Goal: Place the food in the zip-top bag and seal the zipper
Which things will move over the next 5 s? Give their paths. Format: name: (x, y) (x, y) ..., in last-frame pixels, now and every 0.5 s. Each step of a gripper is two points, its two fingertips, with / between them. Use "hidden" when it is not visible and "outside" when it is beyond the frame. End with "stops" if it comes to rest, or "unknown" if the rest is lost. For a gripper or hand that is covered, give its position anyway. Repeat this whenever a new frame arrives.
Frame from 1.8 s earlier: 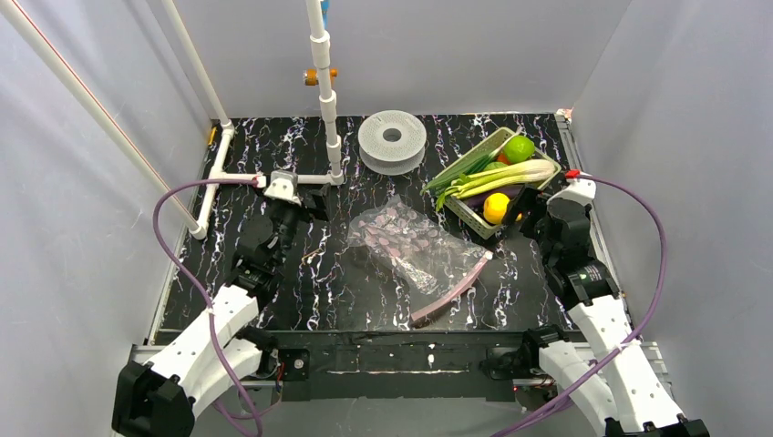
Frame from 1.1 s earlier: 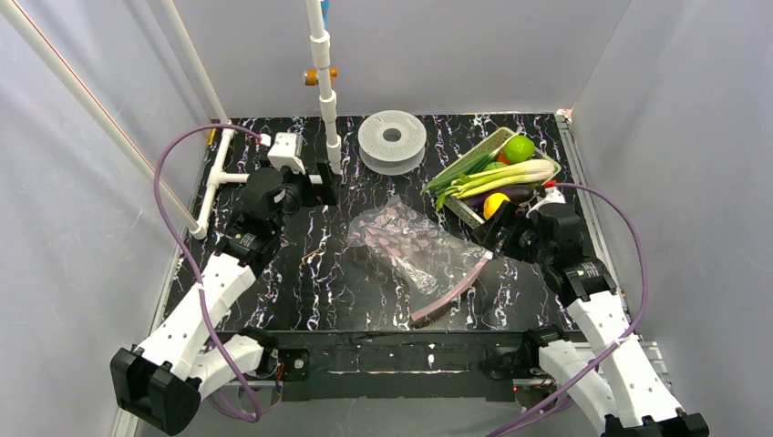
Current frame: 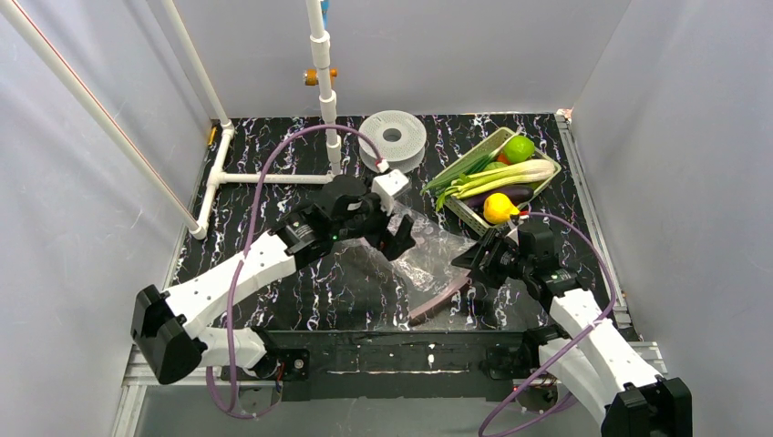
clear zip-top bag: (412, 254) (406, 249) (385, 238) (369, 233) (366, 225) (364, 218) (361, 221) (361, 222) (361, 223) (354, 222) (344, 220)
robot's left gripper: (394, 214)/(415, 242) (396, 226)/(414, 256) (403, 229)/(421, 260) (392, 219)/(408, 239) (396, 227)/(402, 235) (395, 228)/(395, 228) (392, 228)/(392, 228) (392, 228)/(392, 228) (390, 226)/(390, 226) (385, 223)/(385, 223) (371, 216)/(371, 216)
robot's right gripper: (453, 260)/(467, 273) (450, 255)/(458, 264) (430, 240)/(430, 240) (408, 228)/(408, 228) (407, 232)/(407, 232) (412, 222)/(435, 240) (407, 242)/(430, 244) (399, 224)/(414, 228) (405, 224)/(405, 224) (400, 224)/(400, 224) (435, 194)/(457, 201)

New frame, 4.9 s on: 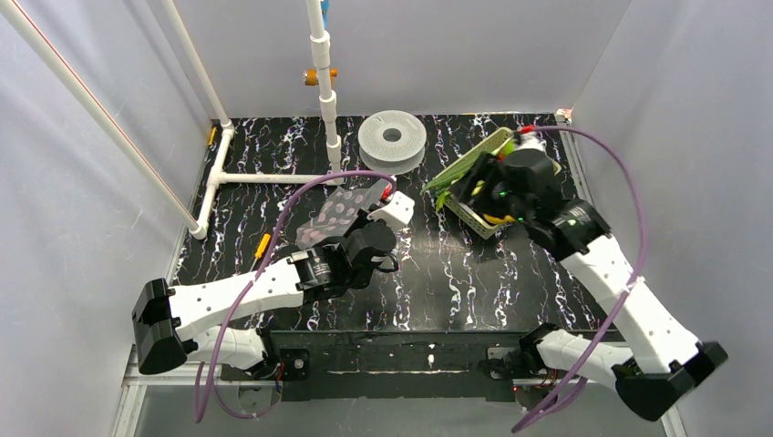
robot's right gripper: (450, 187)/(473, 198) (519, 168)/(538, 198) (509, 172)/(535, 196) (497, 190)/(525, 210) (483, 192)/(505, 207) (477, 194)/(500, 210) (511, 162)/(534, 188) (532, 159)/(544, 187) (529, 162)/(537, 184) stops

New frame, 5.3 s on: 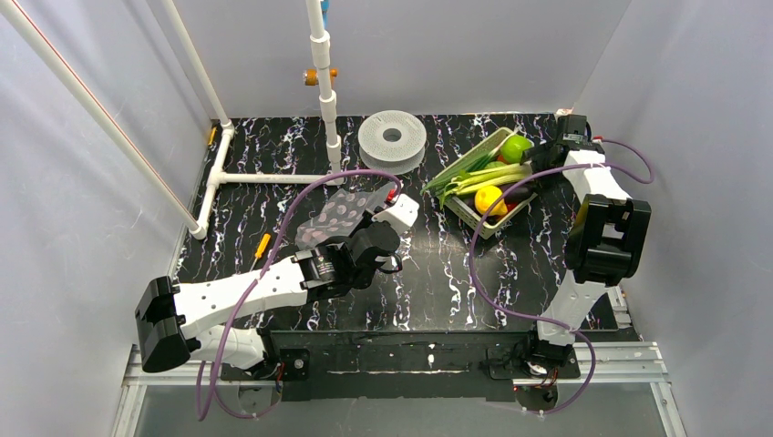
clear zip-top bag: (344, 220) (344, 220) (344, 220) (344, 220) (340, 220) (344, 219) (351, 219) (353, 217) (356, 213) (359, 218) (361, 224)
celery stalk: (492, 179) (492, 178) (492, 176) (489, 176) (451, 204) (422, 247) (404, 274) (397, 264) (392, 250) (390, 253) (388, 261)
robot's left gripper: (376, 220)/(376, 220) (377, 220)/(377, 220) (377, 220)/(377, 220) (376, 219)/(376, 219) (356, 200)/(356, 200) (365, 204)/(365, 204) (368, 206)/(368, 206) (371, 205)/(371, 205) (380, 210)/(380, 210) (379, 215)/(379, 215) (378, 217)/(378, 217)
robot's right gripper: (525, 162)/(533, 187) (526, 166)/(530, 181) (537, 160)/(540, 174) (532, 152)/(535, 165) (466, 155)/(473, 163) (397, 220)/(405, 223) (388, 228)/(397, 233) (381, 215)/(390, 220) (383, 205)/(393, 209) (378, 211)/(399, 214) (385, 236)/(408, 236)

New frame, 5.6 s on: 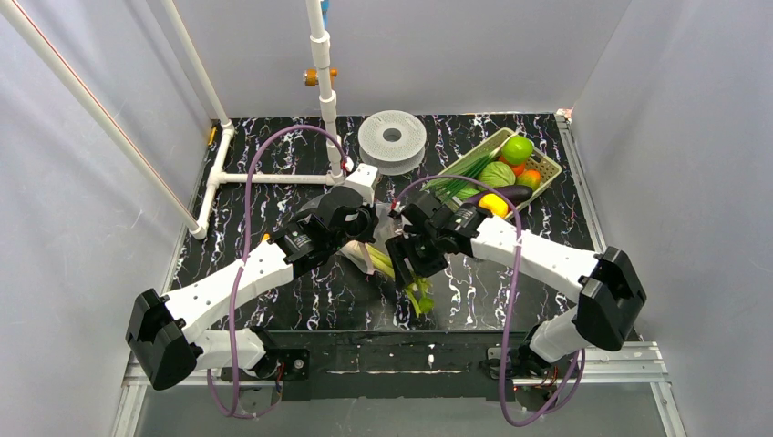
clear zip-top bag: (365, 232) (365, 233) (369, 228) (379, 223) (384, 216) (382, 223) (380, 231) (379, 234) (380, 227) (374, 246) (352, 222)
celery stalk: (386, 269) (391, 263) (395, 241) (395, 218) (398, 207) (391, 223) (384, 240) (380, 249) (381, 245) (374, 272) (354, 248)
robot's left gripper: (379, 217)/(379, 217) (379, 217)/(379, 217) (380, 215)/(380, 215) (390, 218)/(390, 218) (400, 222)/(400, 222) (394, 228)/(394, 228) (393, 224)/(393, 224) (393, 223)/(393, 223) (367, 205)/(367, 205) (355, 213)/(355, 213) (318, 195)/(318, 195)
robot's right gripper: (396, 287)/(418, 278) (400, 279)/(402, 278) (392, 254)/(395, 254) (393, 232)/(397, 232) (396, 220)/(399, 221) (384, 237)/(407, 243) (412, 252)/(433, 255) (406, 260)/(409, 260) (385, 227)/(385, 227) (380, 230)/(380, 230) (339, 200)/(339, 200)

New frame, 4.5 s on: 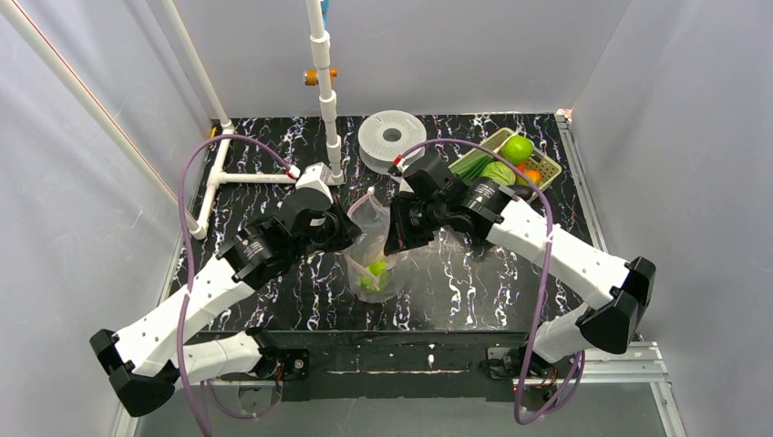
clear zip-top bag: (374, 246) (352, 223) (357, 227) stops
celery stalk: (374, 273) (355, 248) (355, 247) (354, 249) (351, 254) (351, 254) (351, 254) (351, 254) (350, 251) stops
green onion: (471, 167) hidden hidden (471, 167) (471, 167) (471, 167) (471, 167) (471, 167) (470, 166) (467, 170) (458, 184)
robot's left gripper: (360, 228)/(360, 228) (333, 199)/(333, 199) (329, 196)/(329, 196) (371, 205)/(371, 205) stops
robot's right gripper: (385, 250)/(385, 250) (362, 208)/(362, 208) (338, 206)/(338, 206) (392, 238)/(406, 235) (464, 186)/(487, 194) (475, 171)/(494, 183) (469, 158)/(486, 176) (469, 164)/(481, 180) (471, 170)/(479, 182) (475, 171)/(476, 173) (479, 153)/(479, 153)

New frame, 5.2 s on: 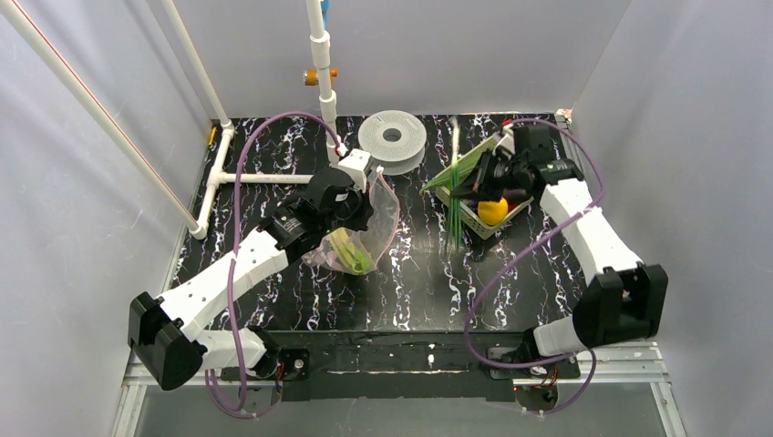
green onion: (454, 190) (439, 245) (426, 259) (411, 260) (393, 238) (390, 235) (399, 241) (389, 238) (381, 240) (378, 248) (379, 252)
robot's right gripper: (453, 194)/(453, 194) (436, 254)/(436, 254) (419, 275)/(420, 275) (407, 262)/(407, 262) (382, 230)/(383, 231) (384, 230)/(386, 231) (401, 246)/(403, 247) (401, 265)/(403, 265) (387, 245)/(390, 245) (377, 235)/(390, 238) (377, 257)/(395, 257)

